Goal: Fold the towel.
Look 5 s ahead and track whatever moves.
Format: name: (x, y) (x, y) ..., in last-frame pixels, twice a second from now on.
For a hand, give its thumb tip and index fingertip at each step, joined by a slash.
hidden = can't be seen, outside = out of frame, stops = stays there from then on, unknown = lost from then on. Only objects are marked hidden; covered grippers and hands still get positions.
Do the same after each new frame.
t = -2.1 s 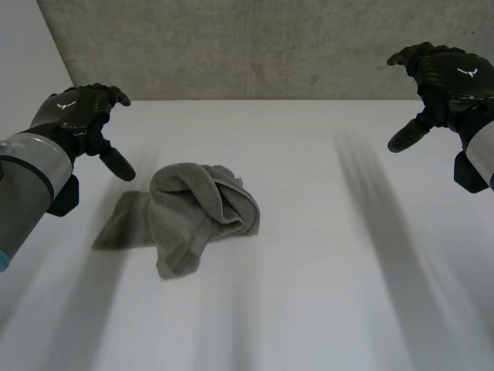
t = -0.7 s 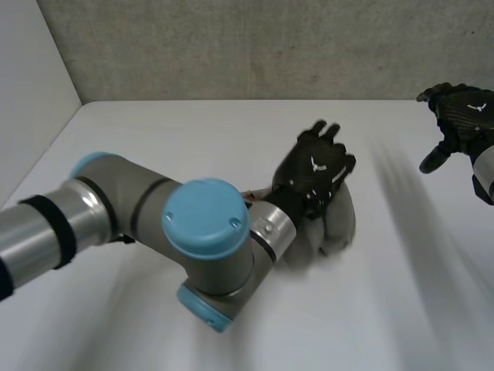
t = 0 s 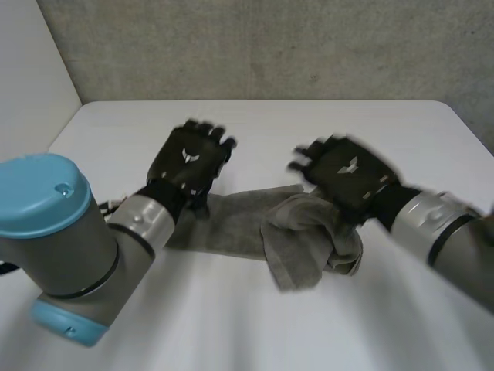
gray towel: (276, 232) (274, 232) (284, 231) (293, 230) (301, 229) (307, 228) (314, 227) (316, 227) (318, 227) (311, 225) (300, 221)
left hand: (203, 215)/(232, 145) (196, 252)/(222, 189) (197, 258)/(223, 196) (197, 265)/(224, 204) (196, 264)/(222, 206) (192, 258)/(217, 205) (189, 251)/(213, 204) (196, 254)/(221, 210) (201, 250)/(221, 216) (193, 232)/(207, 207) (178, 204)/(185, 187)
right hand: (337, 230)/(291, 165) (289, 225)/(276, 197) (317, 227)/(301, 195) (345, 229)/(327, 194) (370, 232)/(350, 189) (393, 235)/(370, 183) (416, 239)/(390, 176) (421, 243)/(394, 180) (420, 245)/(393, 182) (424, 244)/(396, 181) (432, 242)/(402, 177)

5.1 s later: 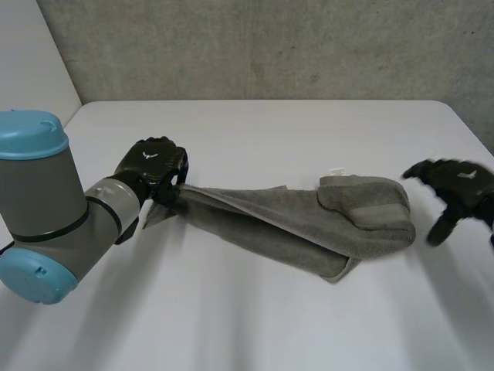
gray towel: (297, 220) (296, 219) (286, 209) (273, 197) (261, 185) (263, 202) (265, 203) (267, 206) stops
left hand: (174, 198)/(181, 183) (173, 190)/(179, 176) (163, 182)/(169, 167) (150, 174)/(157, 158) (137, 166)/(145, 148) (152, 189)/(159, 175) (159, 183)/(164, 170) (162, 187)/(167, 174) (164, 189)/(169, 176) (156, 189)/(161, 176) (150, 191)/(156, 178)
right hand: (433, 241)/(404, 176) (385, 246)/(370, 219) (372, 225)/(358, 206) (366, 197)/(352, 179) (361, 169)/(347, 151) (354, 209)/(341, 194) (371, 241)/(360, 193) (383, 265)/(372, 200) (386, 255)/(382, 201) (388, 226)/(391, 197) (390, 249)/(379, 208)

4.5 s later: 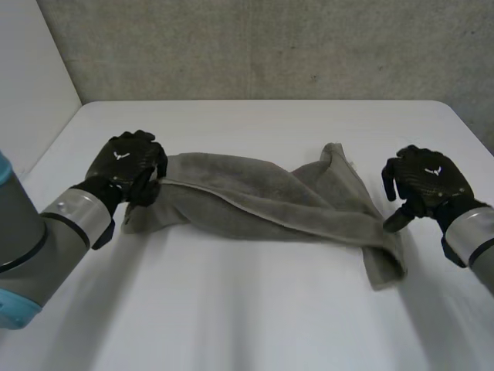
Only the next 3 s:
right hand: (388, 226)/(391, 197) (390, 249)/(379, 208) (393, 246)/(380, 224) (388, 277)/(367, 221) (390, 273)/(372, 218) (394, 255)/(384, 218) (393, 229)/(391, 206)

